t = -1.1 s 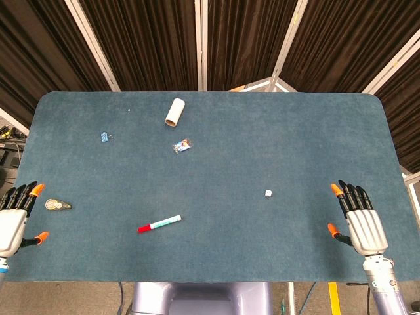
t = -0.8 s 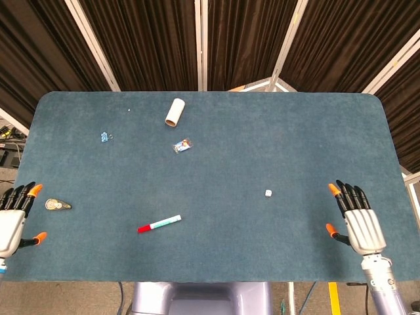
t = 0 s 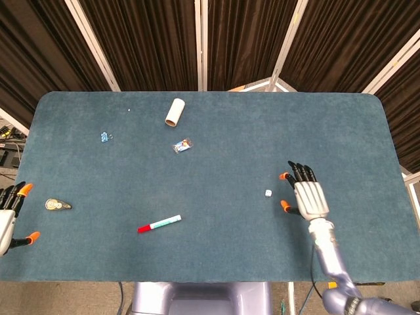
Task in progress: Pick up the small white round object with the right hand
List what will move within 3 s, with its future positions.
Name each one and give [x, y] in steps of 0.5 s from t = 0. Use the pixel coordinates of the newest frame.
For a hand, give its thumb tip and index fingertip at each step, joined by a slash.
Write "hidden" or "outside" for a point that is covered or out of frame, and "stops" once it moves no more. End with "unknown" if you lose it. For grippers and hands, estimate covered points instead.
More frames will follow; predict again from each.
small white die: [268, 193] [268, 193] [268, 193] [267, 193] [264, 192] [272, 202] [308, 234]
left robot hand: [39, 232]/[31, 184] [41, 232]/[33, 184] [41, 232]/[34, 184] [41, 232]/[34, 184] [40, 232]/[33, 184] [43, 233]/[38, 185] [47, 235]/[42, 186]
right robot hand: [282, 201]/[280, 177] [278, 199]/[278, 181] [270, 198]/[270, 184] [268, 196]/[267, 190] [268, 195]/[267, 185] [286, 197]/[284, 172] [316, 212]/[316, 178]

